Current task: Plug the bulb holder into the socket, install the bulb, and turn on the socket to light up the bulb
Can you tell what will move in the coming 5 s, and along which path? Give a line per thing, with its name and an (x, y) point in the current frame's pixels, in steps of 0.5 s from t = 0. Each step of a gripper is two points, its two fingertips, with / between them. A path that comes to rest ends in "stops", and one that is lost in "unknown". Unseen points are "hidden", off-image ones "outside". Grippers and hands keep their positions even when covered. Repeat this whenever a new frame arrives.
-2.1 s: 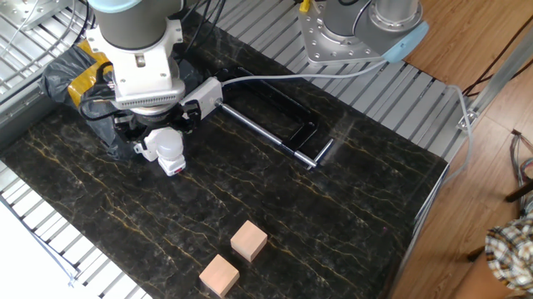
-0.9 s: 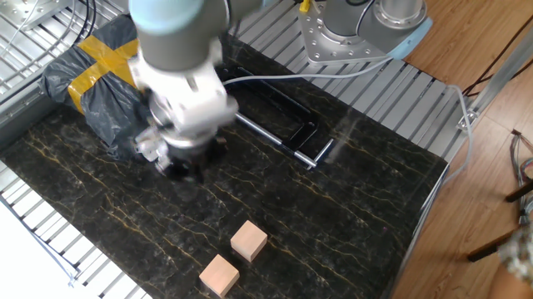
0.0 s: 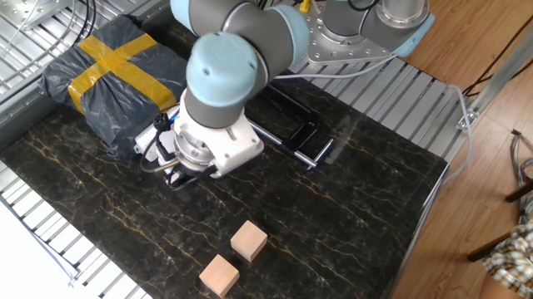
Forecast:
gripper: (194, 184)/(193, 184) (183, 176)/(183, 176) (181, 164)/(180, 164) (178, 157)/(177, 157) (175, 152)/(174, 153) (182, 157)/(182, 157) (191, 161)/(191, 161) (212, 148)/(211, 149) (229, 121)/(229, 121) (243, 127)/(242, 128) (249, 114)/(248, 114)

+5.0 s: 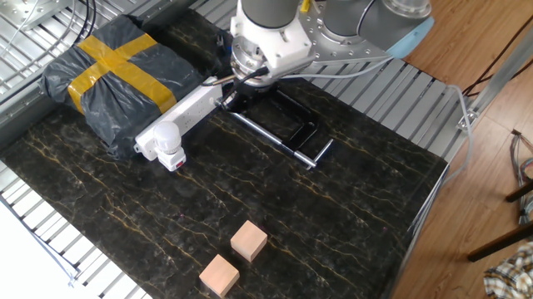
gripper: (249, 113)/(248, 114) (243, 114)/(242, 114) (242, 110)/(242, 110) (233, 107)/(233, 107) (221, 109)/(221, 109) (217, 105)/(216, 105) (216, 104)/(216, 105) stops

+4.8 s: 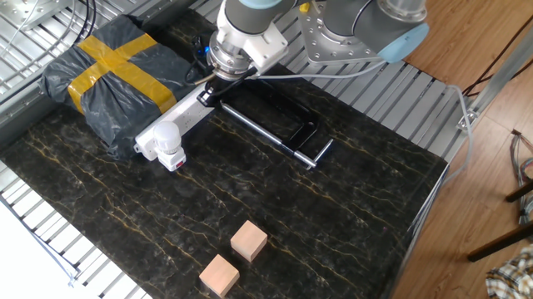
gripper: (212, 102)/(212, 102) (216, 105)/(215, 105) (224, 110)/(224, 110) (220, 109)/(220, 109) (218, 106)/(217, 106) (218, 105)/(217, 105) (216, 104)/(216, 105) (213, 102)/(213, 102) (209, 98)/(209, 98) stops

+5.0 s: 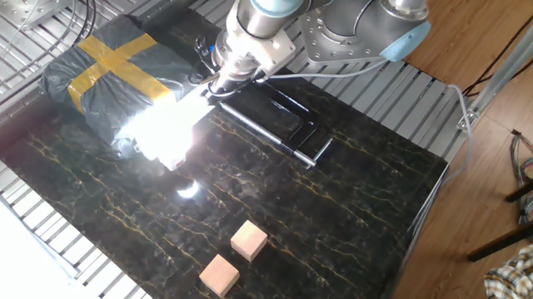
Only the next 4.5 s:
gripper: (209, 96)/(209, 96) (211, 100)/(211, 100) (210, 100)/(210, 101) (209, 96)/(208, 97) (208, 95)/(208, 95) (217, 101)/(216, 101) (231, 100)/(230, 100) (234, 82)/(233, 82) stops

